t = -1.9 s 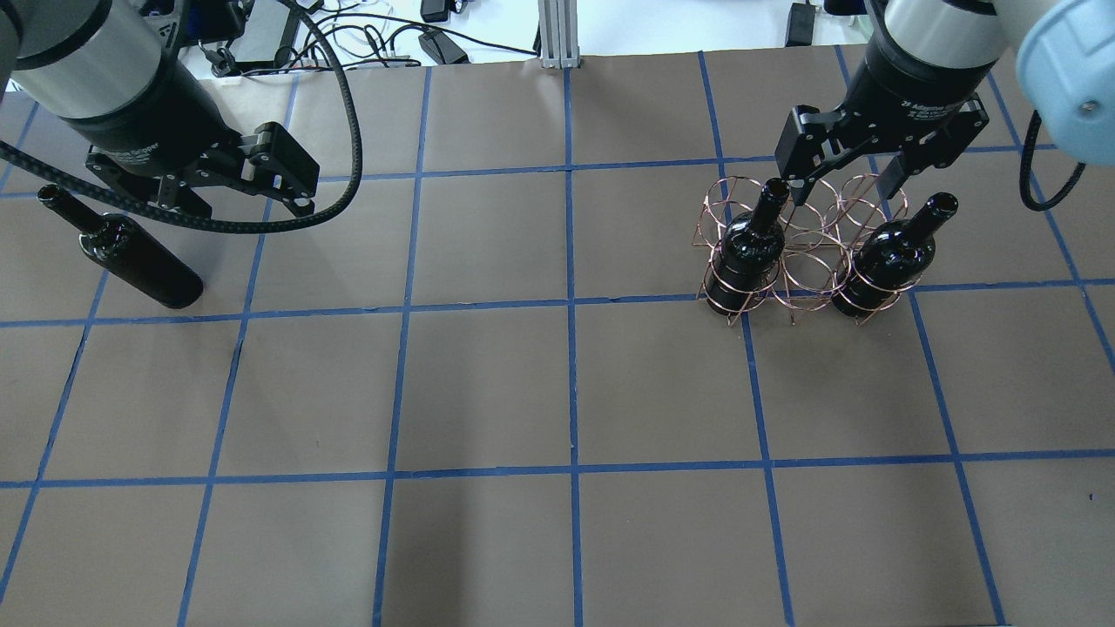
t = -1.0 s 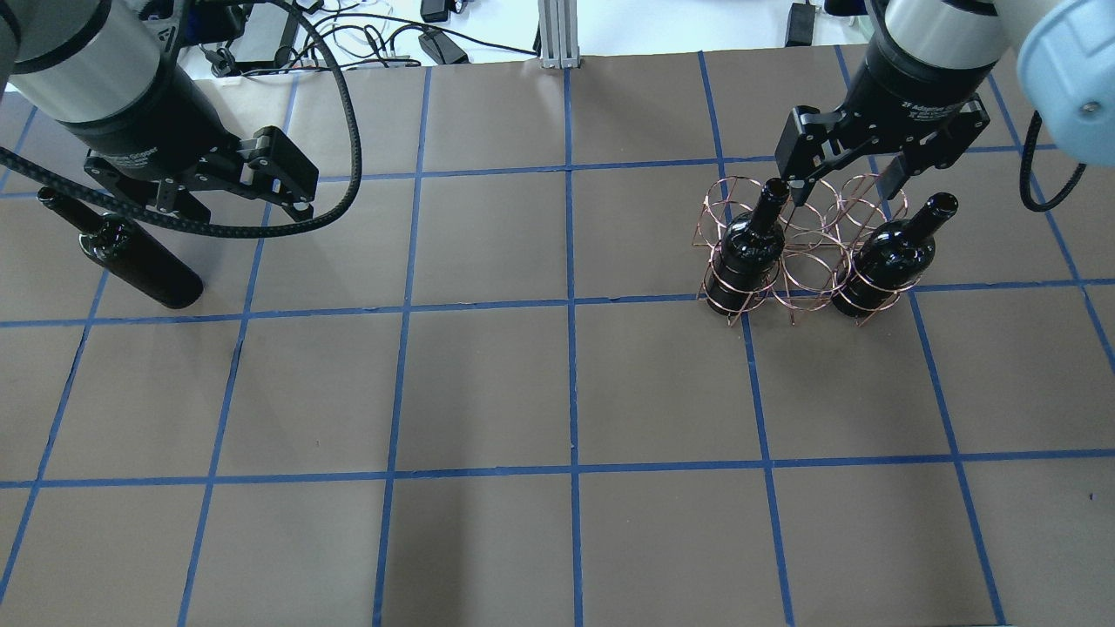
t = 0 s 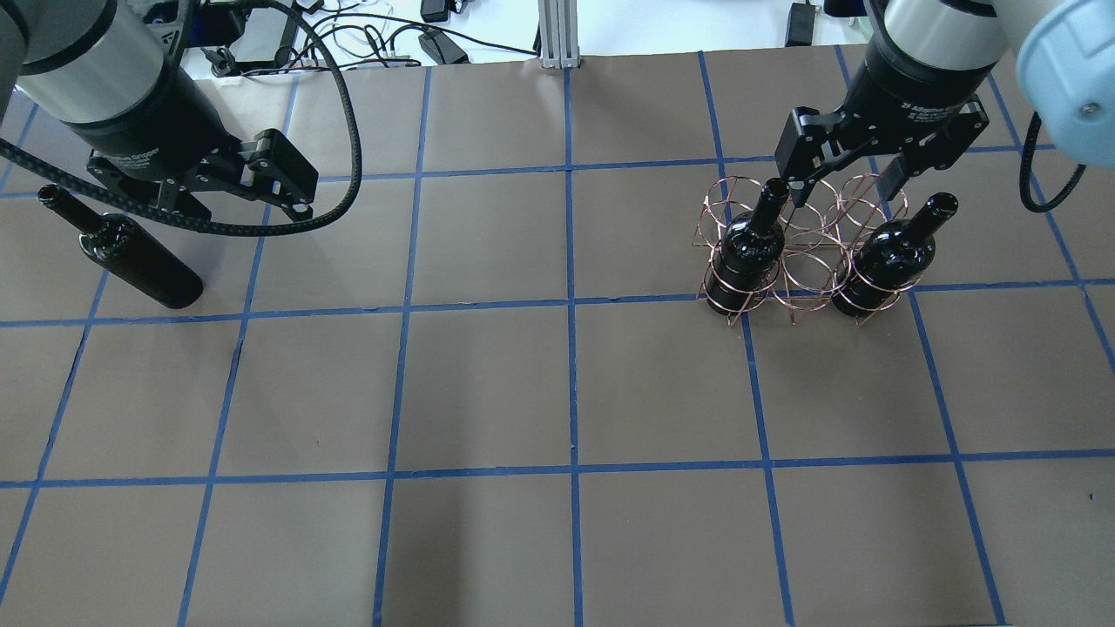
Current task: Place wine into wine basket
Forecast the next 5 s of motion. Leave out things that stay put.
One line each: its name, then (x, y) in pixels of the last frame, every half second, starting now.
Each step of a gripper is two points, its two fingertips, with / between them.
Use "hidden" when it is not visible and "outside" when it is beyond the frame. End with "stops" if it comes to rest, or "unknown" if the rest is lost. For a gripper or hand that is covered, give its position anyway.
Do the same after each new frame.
dark wine bottle: (134, 256) (134, 256) (134, 256) (134, 256) (134, 256) (134, 256) (134, 256) (134, 256) (134, 256) (138, 255) (161, 248)
robot's left gripper: (211, 224)/(305, 221) (199, 219)/(291, 219) (104, 194)/(190, 198) (11, 158)/(93, 163) outside/(72, 168) (14, 184)/(81, 188) (32, 195)/(96, 198) (43, 201)/(105, 201) (51, 207)/(107, 207) (72, 215)/(94, 215) (58, 215)/(82, 216)

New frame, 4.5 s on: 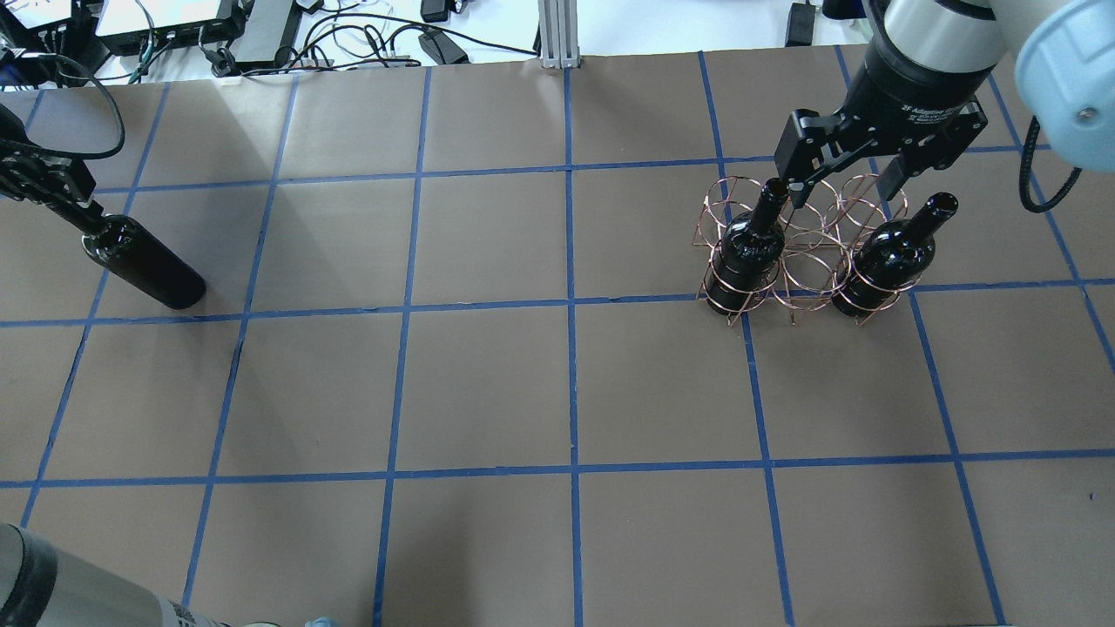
dark wine bottle: (136, 256) (159, 248) (182, 241) (275, 238) (384, 282) (438, 316) (458, 364) (468, 386) stops
robot's left gripper: (73, 214)/(95, 214) (59, 215)/(82, 216) (110, 197)/(134, 196) (246, 191)/(272, 191) (370, 237)/(398, 238) (432, 314)/(460, 317) (436, 341)/(464, 344) (438, 344)/(466, 347) (439, 346)/(466, 349) (418, 336)/(479, 343) (367, 270)/(451, 275)
robot's right gripper: (797, 200)/(880, 193) (795, 201)/(878, 194) (796, 201)/(879, 194) (796, 201)/(878, 195) (796, 200)/(879, 194) (795, 201)/(877, 194) (798, 201)/(880, 194) (796, 200)/(879, 194) (795, 201)/(877, 194) (791, 199)/(873, 194) (758, 203)/(842, 201)

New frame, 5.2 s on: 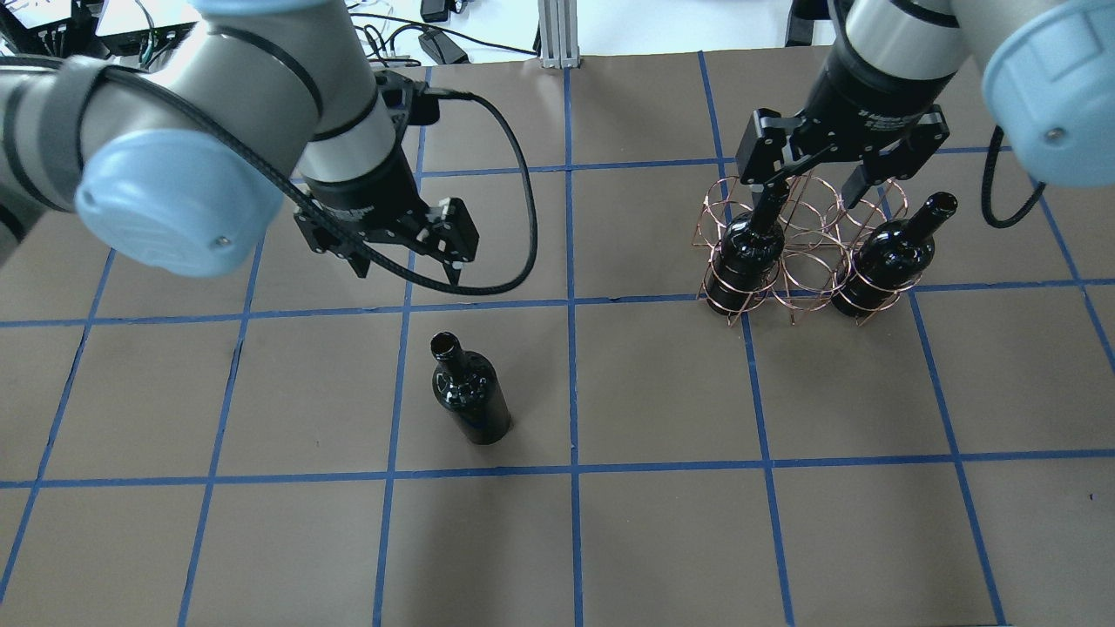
dark wine bottle: (469, 390) (469, 390) (469, 390) (469, 390) (469, 390) (469, 390) (469, 390) (469, 390) (469, 390) (468, 389) (516, 367)
robot's left gripper: (332, 239)/(418, 241) (181, 194)/(269, 183) (105, 200)/(190, 187) (79, 212)/(162, 194) (82, 215)/(164, 197) (88, 220)/(169, 202) (89, 221)/(170, 202) (94, 219)/(176, 200) (80, 213)/(165, 194) (82, 213)/(166, 195) (90, 215)/(173, 196)
robot's right gripper: (719, 216)/(803, 216) (584, 270)/(670, 277) (441, 307)/(522, 318) (417, 336)/(491, 344) (422, 347)/(495, 356) (429, 356)/(496, 364) (429, 366)/(490, 373) (433, 366)/(482, 372) (441, 365)/(470, 369) (438, 362)/(467, 365) (489, 339)/(522, 340)

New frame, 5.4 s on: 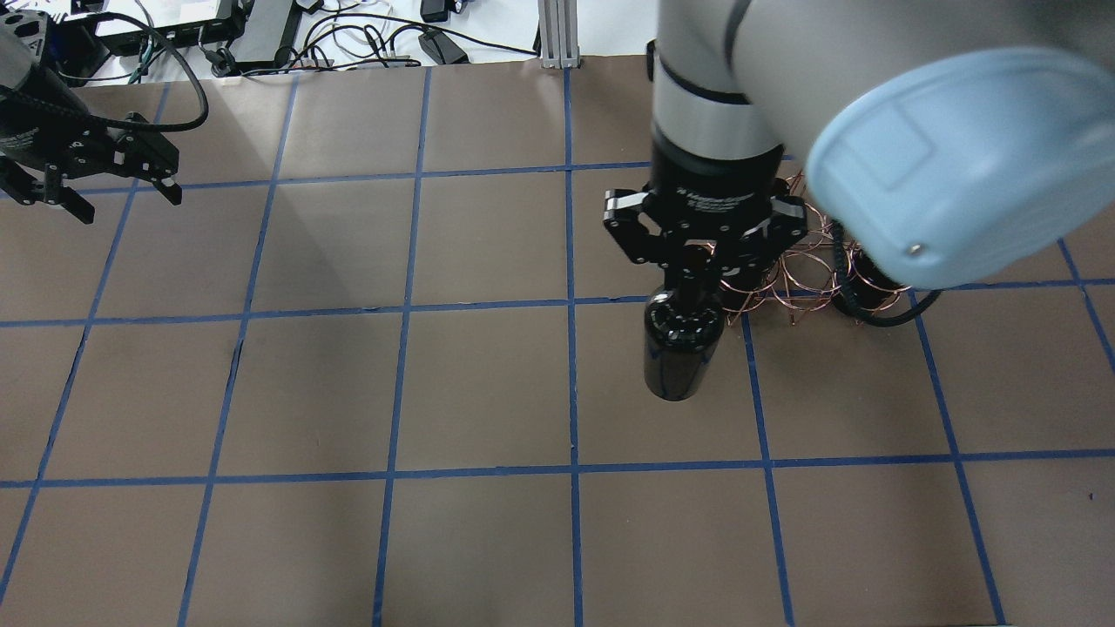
dark wine bottle: (683, 334) (820, 276) (869, 244) (860, 230) (852, 218) (848, 222) (843, 227) (831, 239) (821, 250) stops
robot's left gripper: (94, 215)/(176, 198) (124, 199)/(208, 187) (150, 189)/(240, 181) (155, 191)/(246, 186) (163, 194)/(254, 189) (173, 197)/(265, 195) (176, 199)/(267, 197) (168, 201)/(260, 201) stops
robot's right gripper: (660, 285)/(697, 287) (864, 213)/(905, 217) (898, 161)/(936, 164) (882, 158)/(917, 161) (877, 153)/(912, 156) (873, 157)/(907, 160) (866, 164)/(899, 167) (851, 177)/(882, 179) (836, 192)/(866, 194) (832, 202)/(862, 204) (801, 174)/(882, 177)

